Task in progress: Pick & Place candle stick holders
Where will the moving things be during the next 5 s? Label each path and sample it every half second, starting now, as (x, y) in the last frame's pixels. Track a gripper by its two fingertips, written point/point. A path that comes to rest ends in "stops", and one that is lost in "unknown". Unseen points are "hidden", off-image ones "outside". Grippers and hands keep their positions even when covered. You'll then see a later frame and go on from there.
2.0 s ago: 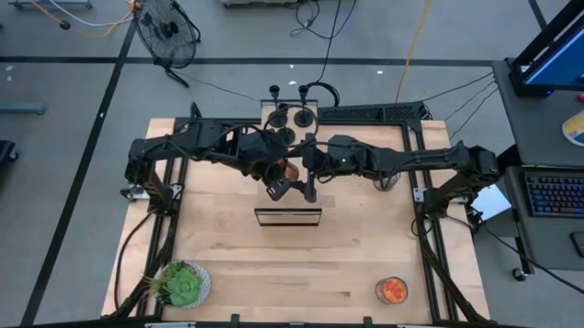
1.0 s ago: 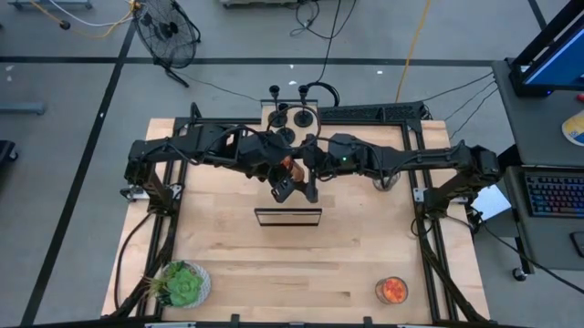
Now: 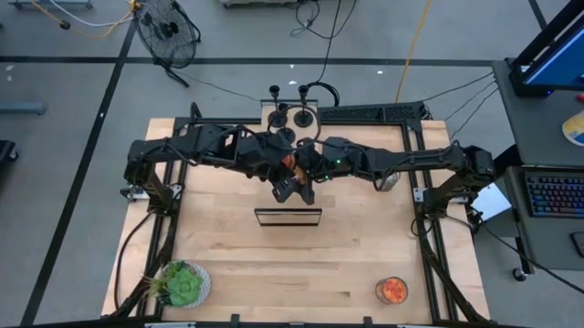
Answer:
orange candle in glass jar: (294, 169) (294, 169) (294, 168) (295, 167) (297, 164) (300, 161) (303, 158) stops
robot's left gripper: (291, 178)/(291, 178) (290, 178)/(290, 178) (290, 178)/(290, 178) (289, 175)/(291, 179) (277, 168)/(284, 178) (265, 168)/(272, 178) stops
robot's right gripper: (277, 180)/(280, 158) (278, 179)/(281, 157) (279, 179)/(282, 159) (279, 177)/(283, 157) (279, 170)/(286, 151) (290, 166)/(300, 149) (291, 166)/(303, 152) (293, 160)/(304, 147) (291, 160)/(302, 146) (291, 153)/(303, 138) (290, 153)/(301, 137)

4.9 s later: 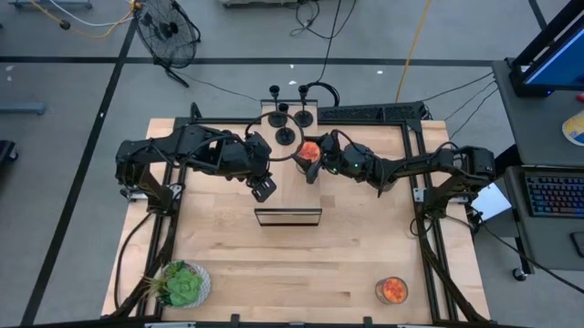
robot's left gripper: (264, 164)/(271, 173) (264, 164)/(271, 173) (265, 164)/(272, 173) (265, 158)/(271, 169) (267, 163)/(273, 173) (258, 159)/(264, 168) (248, 161)/(253, 169) (249, 159)/(254, 167) stops
robot's right gripper: (290, 153)/(301, 137) (290, 155)/(300, 139) (289, 154)/(298, 136) (318, 151)/(330, 132) (359, 153)/(375, 143) (371, 159)/(388, 152) (393, 167)/(414, 166) (396, 169)/(418, 171) (399, 181)/(419, 184) (399, 186)/(411, 189) (403, 187)/(406, 188)

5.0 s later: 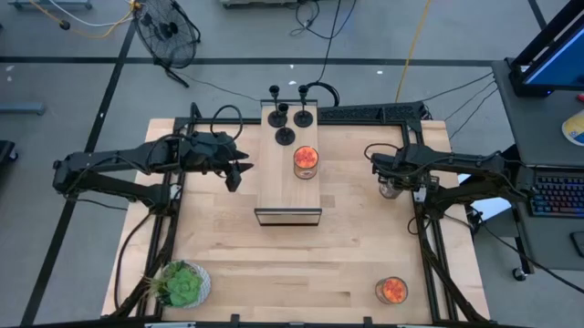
gray candle in glass jar: (391, 184) (389, 184) (382, 188) (378, 200) (369, 211) (358, 216) (346, 227) (344, 235) (344, 235) (342, 237) (332, 241)
robot's left gripper: (250, 156)/(254, 165) (250, 156)/(254, 165) (250, 157)/(254, 166) (251, 165)/(255, 172) (270, 191)/(273, 199) (296, 213)/(296, 224) (319, 230)/(317, 245) (325, 233)/(323, 253) (326, 233)/(325, 251) (329, 222)/(328, 249) (328, 222)/(326, 249)
robot's right gripper: (403, 187)/(406, 188) (403, 186)/(403, 186) (397, 186)/(397, 186) (393, 196)/(393, 196) (381, 203)/(381, 203) (371, 205)/(371, 205) (356, 217)/(356, 217) (355, 223)/(355, 223) (355, 222)/(355, 222) (352, 224)/(352, 224) (344, 229)/(344, 229)

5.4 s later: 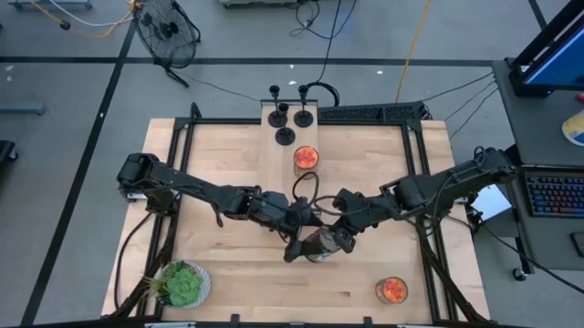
gray candle in glass jar: (321, 244) (317, 240) (316, 237) (314, 236) (307, 233) (294, 220) (272, 175) (273, 161) stops
robot's left gripper: (326, 226)/(324, 252) (323, 229)/(321, 254) (323, 227)/(323, 252) (323, 229)/(323, 250) (320, 231)/(320, 253) (304, 213)/(310, 236) (271, 159)/(289, 176) (275, 148)/(292, 163) stops
robot's right gripper: (330, 231)/(330, 231) (323, 227)/(323, 227) (321, 225)/(321, 225) (320, 225)/(320, 225) (320, 226)/(321, 224) (323, 226)/(325, 220) (331, 215)/(333, 208) (349, 201)/(352, 196) (355, 199)/(357, 195) (360, 198)/(361, 194) (361, 197)/(362, 193)

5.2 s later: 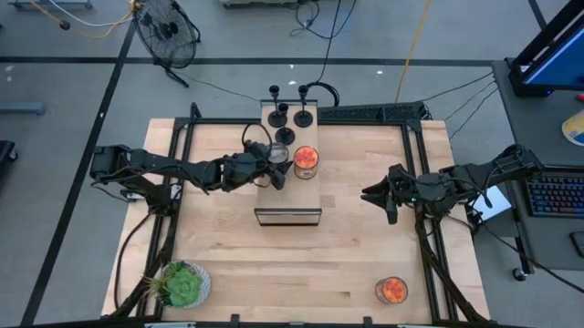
robot's left gripper: (279, 146)/(293, 161) (280, 147)/(293, 163) (279, 147)/(294, 163) (274, 143)/(288, 160) (266, 137)/(279, 155) (240, 150)/(255, 163) (245, 157)/(261, 168) (246, 159)/(261, 170) (238, 156)/(253, 165) (234, 153)/(248, 164) (234, 153)/(248, 164)
robot's right gripper: (361, 197)/(362, 193) (361, 197)/(362, 193) (361, 197)/(362, 192) (361, 197)/(361, 192) (361, 197)/(361, 192) (361, 197)/(361, 192) (360, 193)/(361, 189) (359, 193)/(360, 189) (338, 172)/(340, 170) (322, 160)/(322, 160) (314, 159)/(314, 159)

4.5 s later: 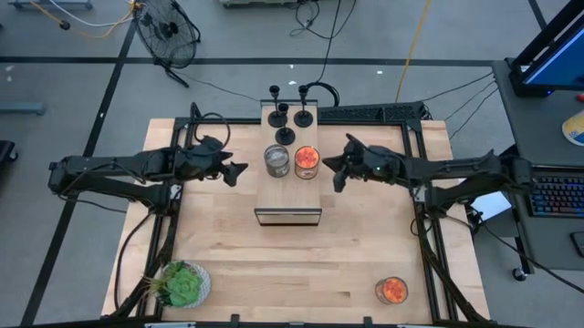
robot's left gripper: (234, 153)/(248, 164) (234, 153)/(248, 164) (238, 164)/(250, 180) (243, 186)/(249, 207) (244, 207)/(242, 231) (244, 210)/(239, 235) (237, 208)/(230, 232) stops
robot's right gripper: (322, 160)/(322, 160) (314, 159)/(314, 159) (340, 177)/(340, 177) (365, 237)/(365, 237) (397, 266)/(397, 266) (411, 270)/(411, 270) (405, 275)/(407, 265) (399, 286)/(405, 275) (396, 285)/(403, 276) stops

